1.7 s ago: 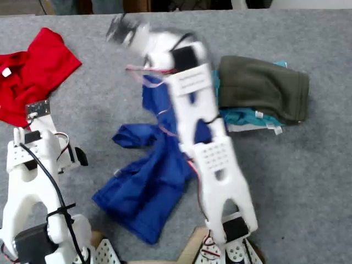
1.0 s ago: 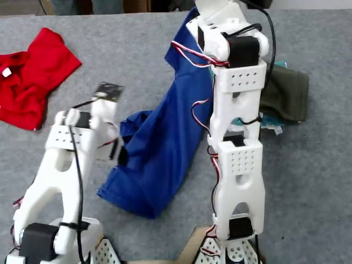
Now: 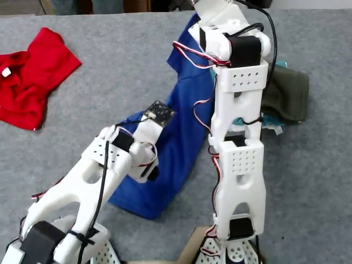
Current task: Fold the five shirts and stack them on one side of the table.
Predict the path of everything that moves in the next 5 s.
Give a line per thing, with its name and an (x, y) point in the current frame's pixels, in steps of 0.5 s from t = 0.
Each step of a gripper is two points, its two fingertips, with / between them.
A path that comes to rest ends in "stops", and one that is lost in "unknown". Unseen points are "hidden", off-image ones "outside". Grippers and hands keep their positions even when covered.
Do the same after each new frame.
blue printed shirt: (164, 136) (164, 136) (164, 136) (164, 136) (164, 136) (164, 136) (163, 136) (151, 102) (157, 88) (145, 125) (137, 112)
left gripper: (153, 180)/(141, 176) (147, 175)/(138, 172) (142, 170)/(135, 168) (136, 165)/(133, 164) (132, 162)/(128, 161) (127, 160)/(123, 159) (122, 157)/(118, 156) (88, 128)/(84, 129) outside (24, 100)/(20, 102) (55, 90)/(51, 91)
right gripper: (194, 30)/(197, 27) (194, 30)/(197, 27) (194, 30)/(197, 27) (194, 30)/(197, 27) (194, 30)/(197, 27) (194, 30)/(197, 27) (194, 30)/(197, 27) (203, 11)/(207, 9) outside outside (171, 16)/(175, 14)

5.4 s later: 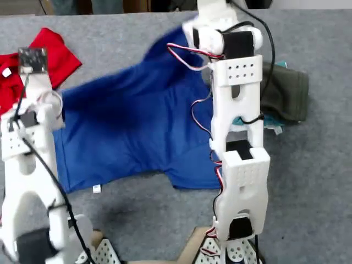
blue printed shirt: (141, 121) (146, 135) (145, 141) (143, 142) stops
left gripper: (63, 118)/(59, 119) (72, 161)/(68, 163) (74, 183)/(70, 184) (70, 182)/(65, 183) (66, 176)/(58, 177) (62, 170)/(52, 170) (72, 148)/(63, 150) (78, 132)/(68, 135) (77, 138)/(68, 141) (80, 155)/(71, 158) (81, 158)/(74, 161)
right gripper: (190, 32)/(193, 30) (207, 96)/(211, 93) (218, 151)/(222, 149) (217, 162)/(221, 159) (210, 146)/(216, 141) (202, 130)/(211, 124) (196, 110)/(204, 106) (193, 96)/(201, 92) (198, 110)/(204, 103) (203, 167)/(205, 155) (202, 196)/(203, 182)

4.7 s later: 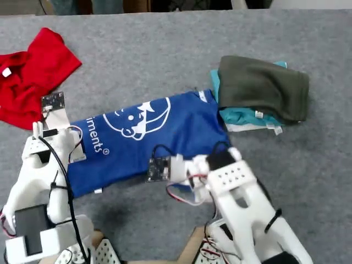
blue printed shirt: (143, 143) (143, 143) (143, 143) (141, 141) (139, 139) (136, 138) (136, 138) (136, 138) (135, 139) (130, 140) (109, 149)
left gripper: (81, 158)/(74, 161) (81, 158)/(74, 161) (81, 158)/(74, 161) (81, 158)/(74, 161) (81, 158)/(74, 161) (81, 158)/(74, 161) (81, 158)/(74, 161) (73, 157)/(64, 162) (63, 158)/(52, 165) (68, 162)/(59, 167) (34, 167)/(30, 169)
right gripper: (202, 197)/(203, 183) (201, 196)/(202, 182) (200, 187)/(201, 183) (193, 161)/(193, 157) (183, 129)/(184, 125) (176, 115)/(178, 108) (176, 110)/(181, 99) (189, 139)/(195, 128) (195, 156)/(201, 144) (186, 155)/(193, 145) (189, 134)/(197, 123)

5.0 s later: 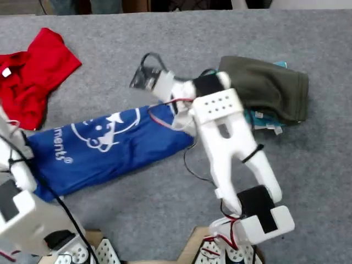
blue printed shirt: (109, 149) (122, 146) (134, 142) (146, 139) stops
left gripper: (34, 167)/(30, 169) (76, 156)/(72, 157) (118, 145)/(114, 145) (160, 134)/(156, 133) (146, 118)/(139, 119) (131, 102)/(121, 105) (120, 94)/(108, 98) (122, 117)/(114, 119) (122, 122)/(115, 124) (122, 123)/(115, 125) (111, 120)/(102, 123)
right gripper: (189, 134)/(197, 123) (212, 122)/(221, 112) (235, 111)/(246, 100) (257, 99)/(271, 89) (233, 104)/(245, 95) (209, 110)/(220, 101) (188, 118)/(199, 110) (184, 136)/(193, 129) (184, 149)/(194, 142) (187, 160)/(197, 152) (184, 163)/(196, 157)

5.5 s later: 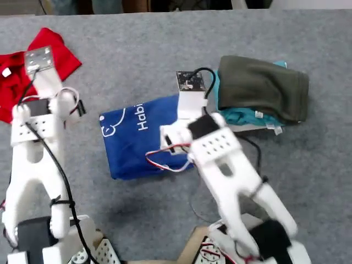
blue printed shirt: (147, 138) (147, 138) (147, 133) (188, 109) (247, 83) (260, 88) stops
red shirt: (29, 80) (29, 80) (29, 80) (29, 80) (29, 80) (29, 80) (29, 81) (34, 82) (46, 90) (69, 110) (93, 129)
left gripper: (84, 113)/(70, 120) (80, 120)/(67, 128) (81, 121)/(67, 129) (81, 122)/(68, 129) (77, 120)/(64, 128) (58, 113)/(44, 122) (43, 105)/(30, 113) (57, 110)/(50, 114) (63, 121)/(57, 125) (56, 143)/(47, 150) (49, 164)/(37, 176)
right gripper: (173, 154)/(187, 152) (163, 150)/(178, 151) (169, 138)/(175, 139) (212, 111)/(217, 112) (271, 84)/(275, 85) (286, 90)/(293, 92) (292, 84)/(304, 87) (298, 78)/(311, 81) (276, 83)/(289, 85) (212, 105)/(224, 103) (148, 127)/(159, 121)

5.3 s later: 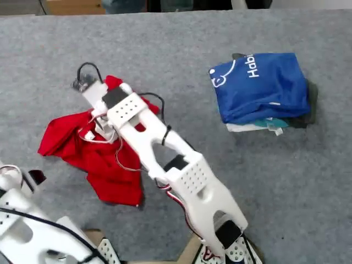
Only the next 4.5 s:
red shirt: (107, 141) (107, 141) (107, 141) (107, 141) (107, 141) (107, 141) (107, 141) (108, 140) (109, 138) (131, 129)
left gripper: (45, 177)/(30, 191) (49, 178)/(33, 191) (98, 148)/(86, 156) (130, 147)/(123, 146) (111, 135)/(104, 135) (82, 141)/(75, 144) (53, 146)/(45, 153) (46, 145)/(39, 152) (44, 143)/(37, 150) (69, 134)/(57, 141)
right gripper: (110, 140)/(120, 132) (132, 121)/(143, 113) (184, 95)/(196, 89) (207, 86)/(219, 76) (200, 89)/(212, 80) (175, 100)/(186, 93) (151, 111)/(160, 106) (151, 103)/(158, 100) (157, 90)/(161, 89) (193, 52)/(198, 51)

